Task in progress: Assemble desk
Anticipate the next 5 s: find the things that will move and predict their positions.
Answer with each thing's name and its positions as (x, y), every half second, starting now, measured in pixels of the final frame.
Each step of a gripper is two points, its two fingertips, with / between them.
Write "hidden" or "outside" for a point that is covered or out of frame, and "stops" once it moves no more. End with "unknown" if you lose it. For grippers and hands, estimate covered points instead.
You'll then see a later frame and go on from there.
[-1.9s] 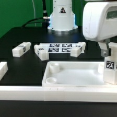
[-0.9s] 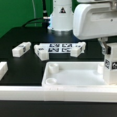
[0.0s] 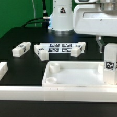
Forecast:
gripper: (107, 53)/outside (105, 52)/outside (102, 53)/outside (104, 55)/outside (105, 56)/outside (110, 55)/outside (109, 54)/outside (107, 53)/outside (107, 53)/outside (101, 53)/outside (102, 55)/outside

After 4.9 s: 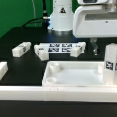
white desk leg: (112, 65) (112, 65) (112, 65) (112, 65) (111, 65) (109, 65) (107, 65) (104, 64) (103, 64) stops
white desk top: (81, 75) (81, 75) (81, 75) (81, 75) (80, 75) (79, 74) (77, 74) (75, 73) (74, 73) stops
gripper: (102, 54)/outside (105, 56)/outside (108, 56)/outside (111, 55)/outside (108, 55)/outside (106, 54)/outside (96, 54)/(107, 56) (91, 53)/(115, 57) (90, 40)/(115, 42) (90, 41)/(114, 43) (87, 40)/(107, 41)

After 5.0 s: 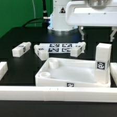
gripper: (87, 40)/(107, 41) (83, 42)/(103, 43) (65, 46)/(81, 48) (64, 46)/(80, 48) (61, 48)/(76, 50) (62, 46)/(77, 48) (62, 45)/(77, 47) (64, 47)/(80, 49) (65, 49)/(80, 51) (67, 51)/(82, 53) (72, 51)/(79, 52)

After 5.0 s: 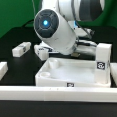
white desk leg: (79, 49) (76, 47) (73, 44) (72, 40) (73, 39) (71, 38) (69, 41) (66, 44) (59, 47) (47, 49) (45, 52)
gripper: (72, 51)/(79, 52) (69, 48)/(76, 49) (66, 44)/(74, 45) (66, 41)/(74, 41) (66, 35)/(75, 35) (64, 30)/(74, 29) (62, 29)/(73, 29) (59, 27)/(70, 26) (54, 33)/(65, 33) (44, 33)/(54, 34) (38, 36)/(49, 37)

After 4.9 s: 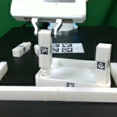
white desk leg: (103, 64) (103, 64) (103, 64) (103, 64) (104, 63) stops
white desk leg: (45, 51) (45, 53) (46, 55) (46, 58) (46, 58) (45, 59) stops
gripper: (41, 36)/(51, 36) (37, 37)/(48, 37) (42, 39)/(53, 39) (41, 43)/(52, 44) (42, 44)/(53, 45) (34, 43)/(57, 45) (28, 33)/(52, 35) (31, 39)/(54, 40) (35, 44)/(58, 43) (32, 45)/(55, 44) (38, 46)/(48, 45)

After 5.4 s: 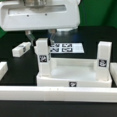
white desk leg: (104, 62) (107, 62) (110, 61) (110, 60) stops
white desk leg: (44, 59) (46, 59) (50, 59) (52, 59) (53, 60) (53, 60) (53, 60) (52, 60) (52, 60) (51, 60) (52, 61)
white desk top: (74, 72) (77, 72) (80, 72) stops
gripper: (38, 46)/(48, 45) (40, 45)/(48, 46) (47, 45)/(51, 47) (50, 45)/(54, 48) (45, 46)/(60, 50) (41, 48)/(64, 48) (39, 48)/(63, 47) (40, 49)/(61, 47) (46, 48)/(56, 48) (46, 48)/(55, 49) (48, 48)/(54, 50)

